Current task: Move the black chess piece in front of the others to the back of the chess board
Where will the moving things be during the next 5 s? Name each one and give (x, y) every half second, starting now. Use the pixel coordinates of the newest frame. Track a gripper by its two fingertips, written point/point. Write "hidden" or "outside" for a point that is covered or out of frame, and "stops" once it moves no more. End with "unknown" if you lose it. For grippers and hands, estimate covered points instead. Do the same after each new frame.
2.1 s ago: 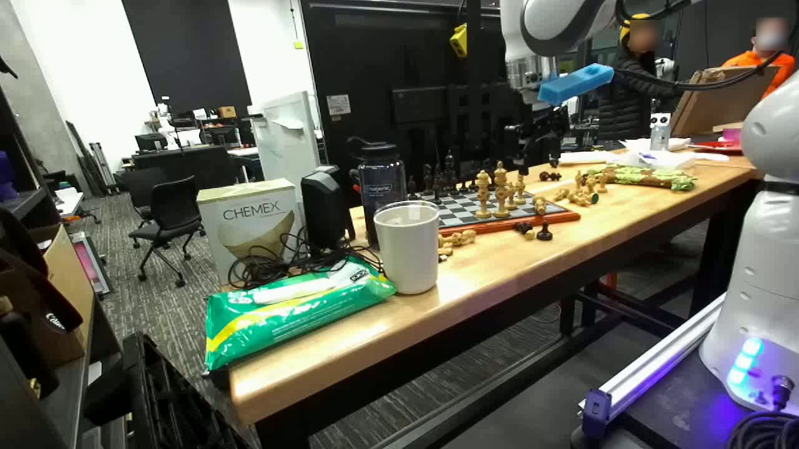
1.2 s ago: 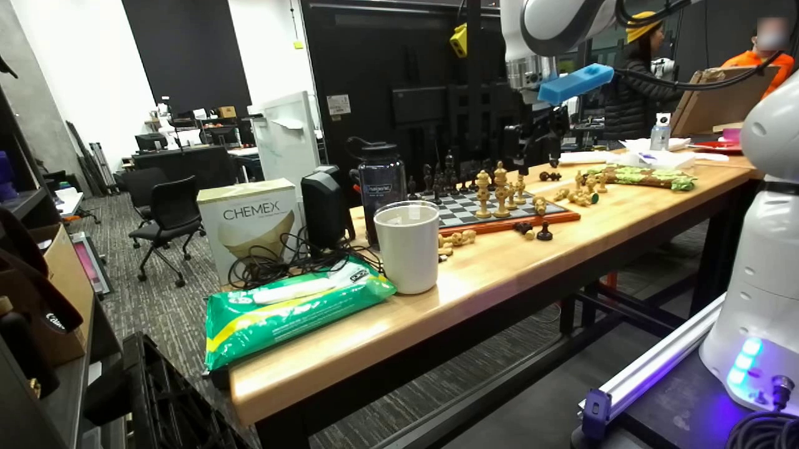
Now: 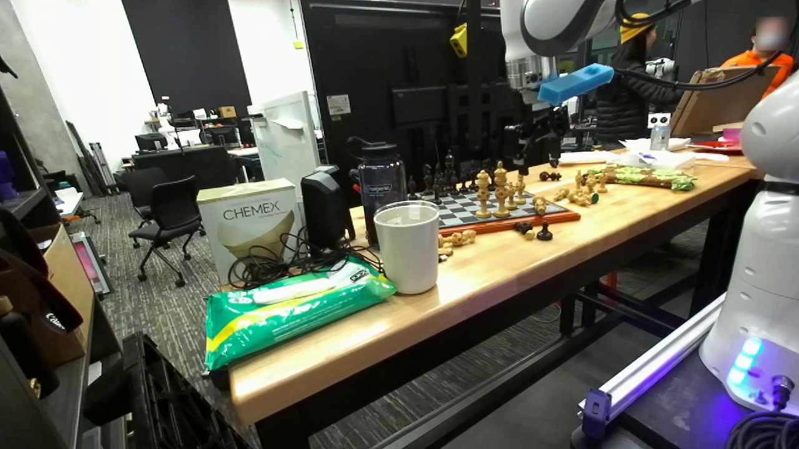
gripper: (553, 160)/(524, 175) (553, 160)/(524, 175) (554, 159)/(524, 173) (551, 142)/(522, 155) (551, 143)/(522, 156) (551, 144)/(521, 156) (536, 148)/(506, 158) (496, 155)/(468, 163) (490, 156)/(462, 164) (485, 161)/(459, 168) (471, 164)/(446, 170)

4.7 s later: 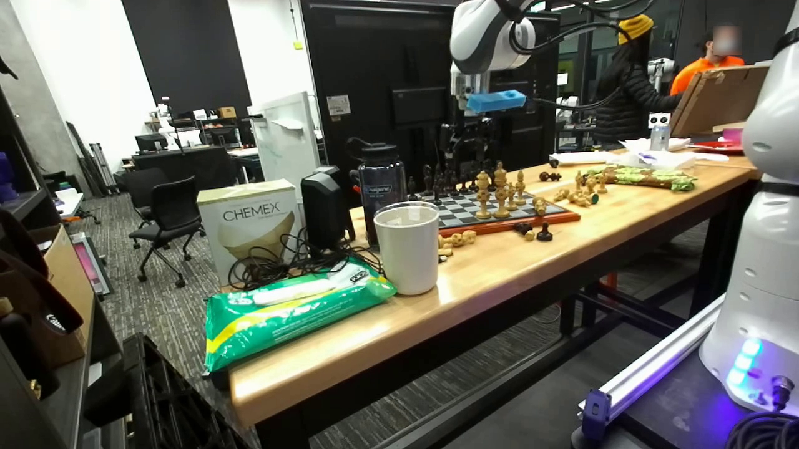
gripper: (478, 161)/(453, 168) (464, 169)/(440, 176) (450, 181)/(427, 188) (444, 189)/(426, 194) (438, 193)/(433, 195) (437, 194)/(432, 195) (435, 189)/(431, 191) (431, 184)/(427, 186) stops

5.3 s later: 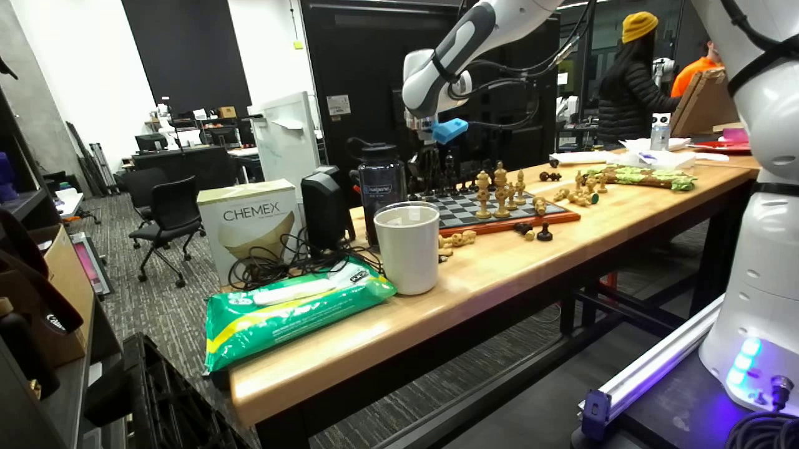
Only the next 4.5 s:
gripper: (426, 185)/(423, 187) (427, 183)/(423, 186) (426, 184)/(425, 185) (430, 180)/(421, 187) (432, 176)/(418, 186) (428, 183)/(423, 186) (426, 184)/(425, 185) (428, 177)/(419, 184) (426, 170)/(417, 177) (438, 154)/(424, 162)

